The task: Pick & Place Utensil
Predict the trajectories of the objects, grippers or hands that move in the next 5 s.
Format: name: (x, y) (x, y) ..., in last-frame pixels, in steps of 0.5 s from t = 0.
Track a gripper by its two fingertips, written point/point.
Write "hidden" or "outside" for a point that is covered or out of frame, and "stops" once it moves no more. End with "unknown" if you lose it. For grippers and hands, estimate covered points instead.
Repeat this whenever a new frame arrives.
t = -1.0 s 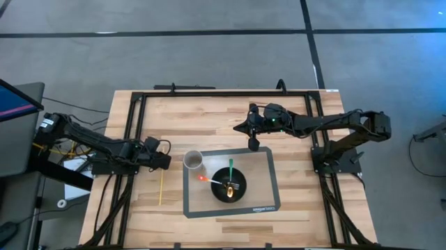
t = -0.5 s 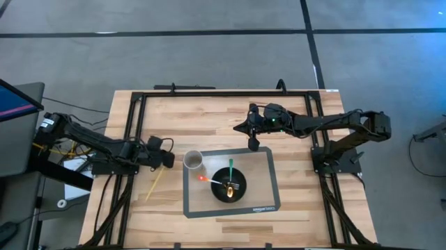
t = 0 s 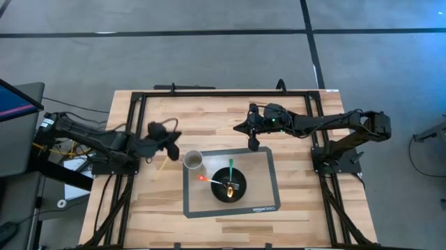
yellow chopstick: (166, 160) (183, 149) (191, 150) (199, 151) (204, 152) stops
robot's left gripper: (181, 133)/(181, 133) (196, 133)/(196, 133) (211, 144)/(211, 144) (212, 141)/(214, 145) (189, 127)/(192, 134) (177, 141)/(177, 142) (176, 138)/(176, 139) (172, 141)/(172, 141) stops
robot's right gripper: (233, 129)/(233, 129) (233, 129)/(233, 129) (233, 129)/(233, 129) (233, 134)/(233, 134) (248, 133)/(248, 133) (280, 135)/(280, 135) (293, 137)/(293, 137) (287, 139)/(287, 139) (282, 141)/(282, 141) (280, 142)/(280, 142) (279, 136)/(279, 136)

